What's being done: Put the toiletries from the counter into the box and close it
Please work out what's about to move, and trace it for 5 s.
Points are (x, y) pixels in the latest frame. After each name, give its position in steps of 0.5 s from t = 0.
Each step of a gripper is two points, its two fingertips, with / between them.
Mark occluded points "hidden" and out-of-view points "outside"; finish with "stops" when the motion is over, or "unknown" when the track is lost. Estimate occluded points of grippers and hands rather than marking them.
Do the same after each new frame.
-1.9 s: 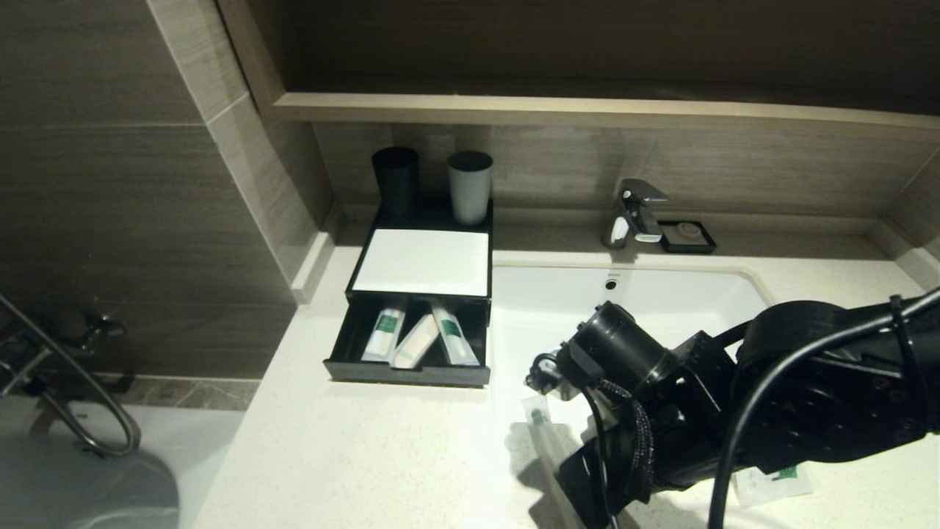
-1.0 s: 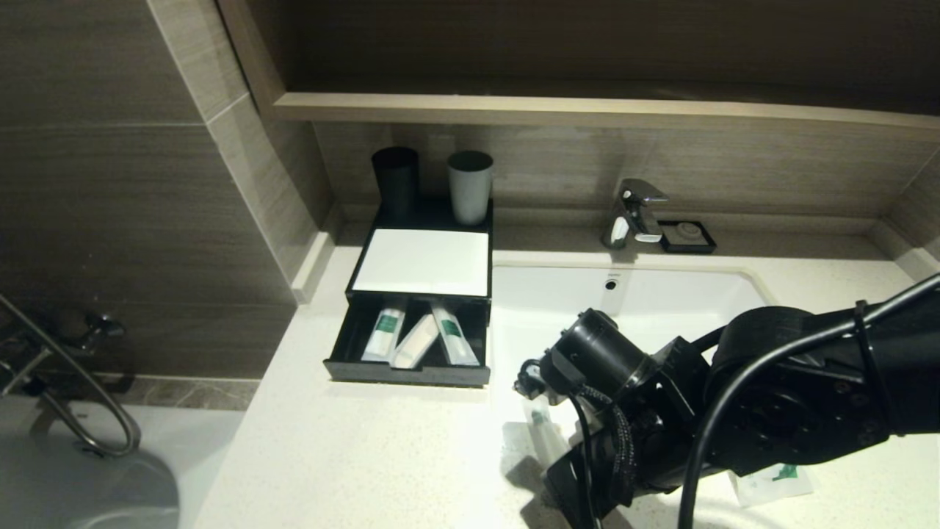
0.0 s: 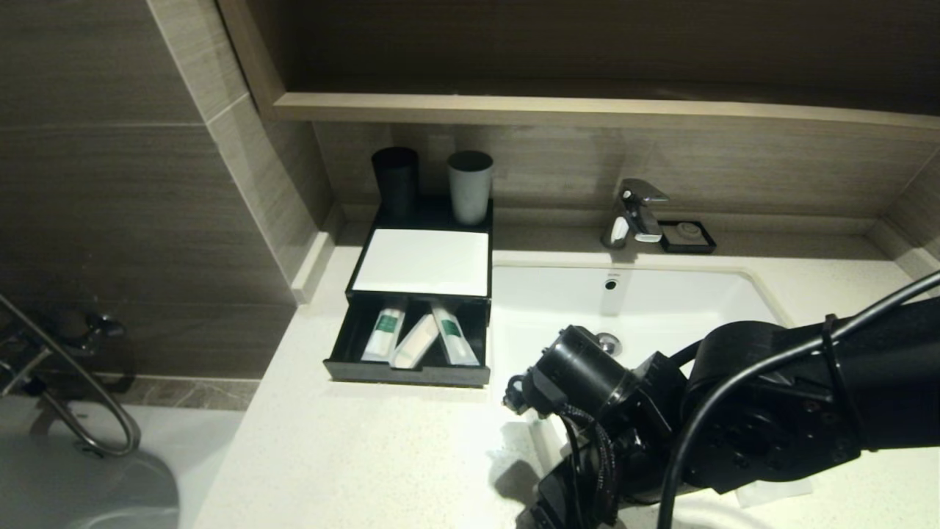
long white toothbrush packet: (560, 478) (560, 478) (560, 478) (559, 478) (557, 479) (551, 481) (543, 484) (545, 484) (551, 449) (536, 410) (499, 393)
robot's right gripper: (536, 526)/(593, 465) (534, 525)/(595, 458) (525, 524)/(587, 457) (526, 518)/(587, 453) (519, 520)/(581, 453) (521, 518)/(583, 452) (538, 501)/(567, 472) (554, 485)/(557, 481) (556, 440)/(560, 438) (522, 390)/(526, 389) (485, 364)/(490, 364)

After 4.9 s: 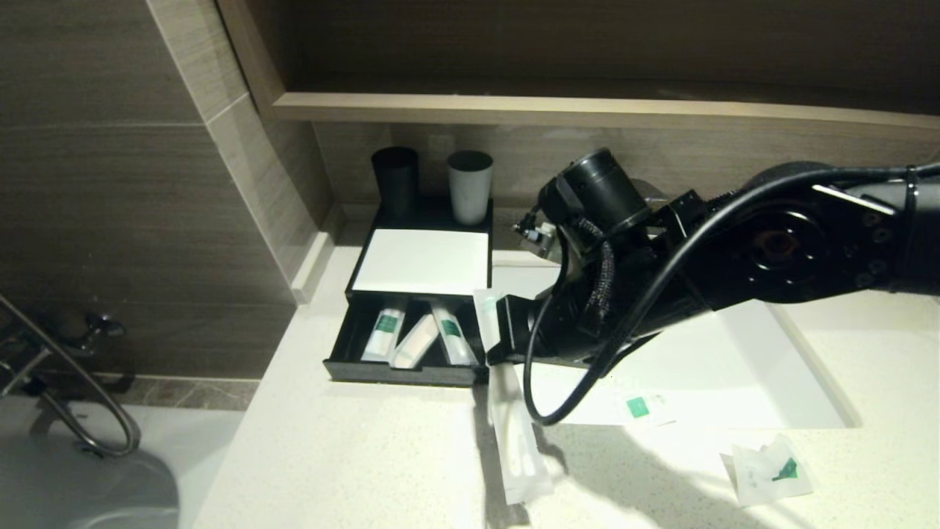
long white toothbrush packet: (505, 392) (481, 394) (476, 419) (479, 446) (476, 452) (472, 436) (472, 424) (472, 417) (471, 409) (470, 401) (469, 394)
robot's right gripper: (494, 369)/(498, 369) (468, 365)/(473, 366) (459, 389)/(464, 390) (468, 414)/(473, 415) (461, 424)/(466, 425) (458, 409)/(463, 410) (464, 400)/(469, 401) (464, 393)/(468, 394) (462, 387)/(466, 388) (466, 381)/(470, 382) (463, 373)/(467, 374)

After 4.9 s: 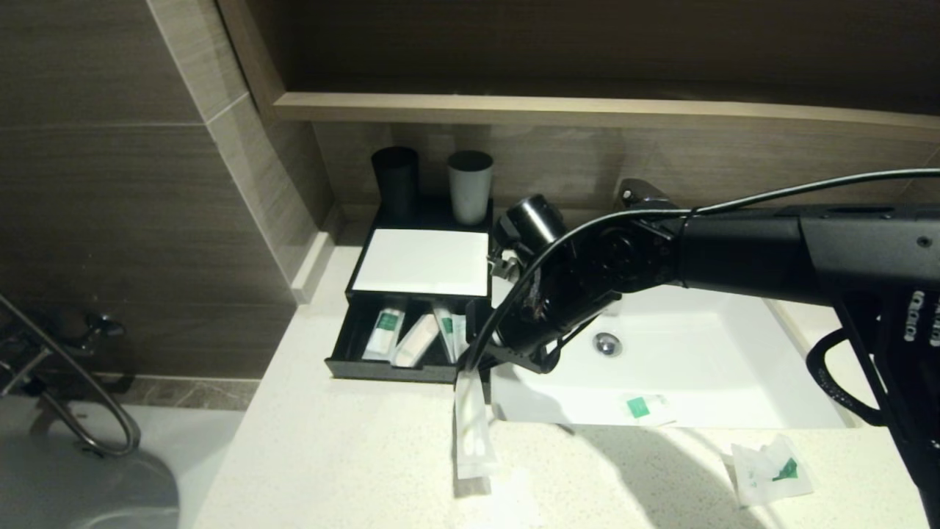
robot's right gripper: (464, 376)/(468, 377) (460, 370)/(464, 371) (456, 367)/(460, 368) (457, 362)/(461, 363) (461, 360)/(464, 361) (449, 356)/(477, 364) (442, 348)/(494, 364) (454, 370)/(502, 382) (462, 422)/(464, 422) (481, 458)/(484, 458) (479, 477)/(482, 476)

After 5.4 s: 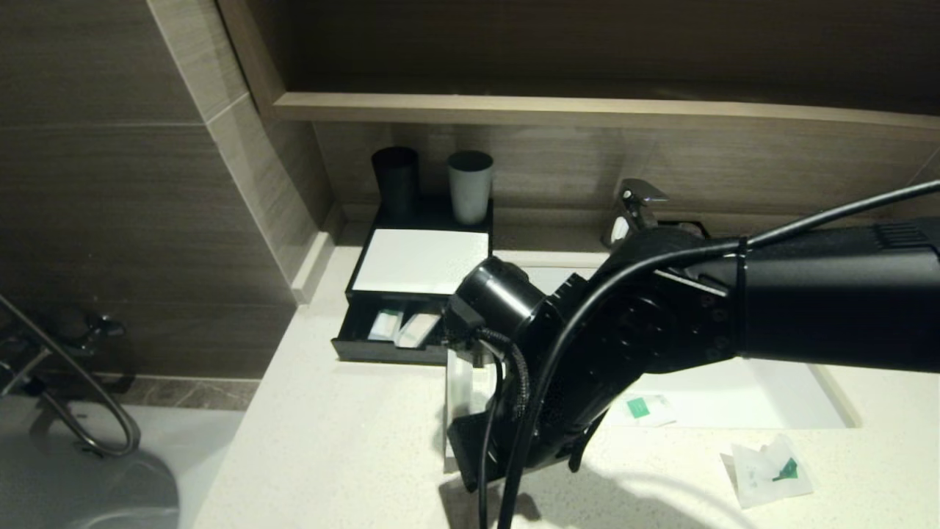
robot's right gripper: (478, 490)/(481, 489) (468, 500)/(471, 498) (464, 500)/(467, 499) (456, 494)/(459, 493) (447, 481)/(449, 480) (447, 474)/(450, 473) (455, 479)/(458, 477) (470, 488)/(473, 486) (466, 480)/(468, 479) (460, 459)/(463, 457) (452, 442)/(455, 441)

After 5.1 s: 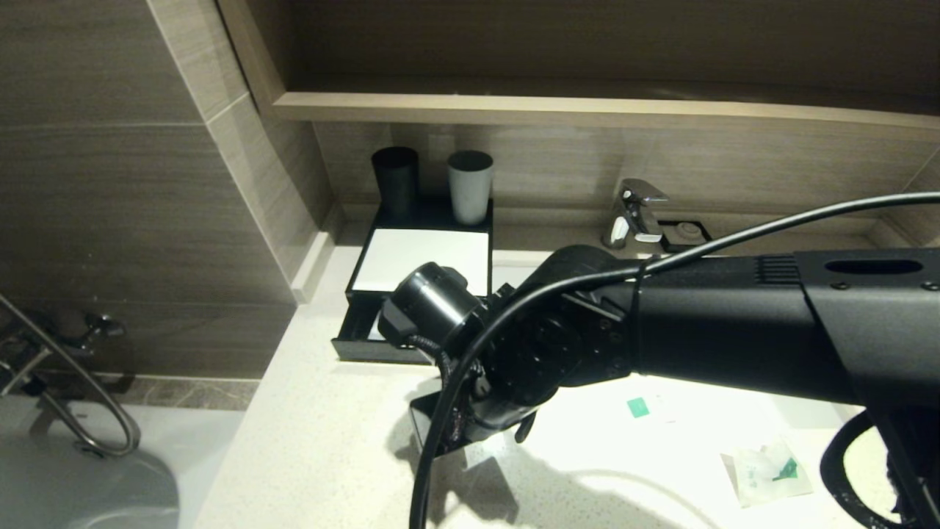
long white toothbrush packet: (470, 382) (471, 372) (470, 357) (469, 340) (468, 330) (466, 319) hidden hidden hidden hidden hidden
robot's right gripper: (454, 438)/(457, 436) (453, 420)/(455, 419) (447, 404)/(449, 404) (453, 388)/(455, 388) (454, 370)/(457, 369) (451, 363)/(453, 363) (456, 352)/(459, 351) (459, 337)/(461, 337) (460, 338)/(462, 338) (461, 342)/(463, 342) (460, 347)/(463, 347)

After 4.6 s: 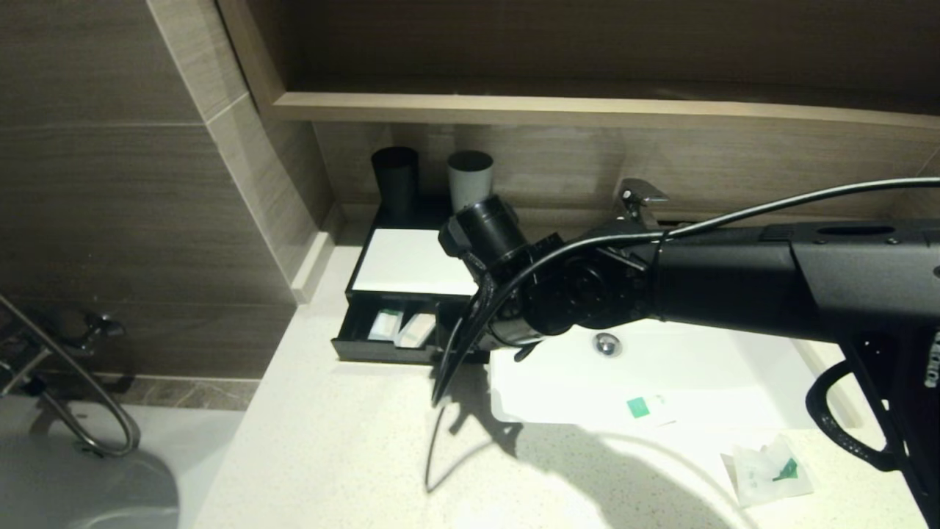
robot's right gripper: (461, 343)/(463, 342) (460, 348)/(463, 348) (459, 350)/(462, 349) (460, 330)/(463, 330) (492, 312)/(494, 312) (566, 314)/(569, 314) (626, 342)/(628, 342) (641, 350)/(643, 350) (634, 341)/(637, 341) (645, 333)/(648, 333) (645, 337)/(648, 337)

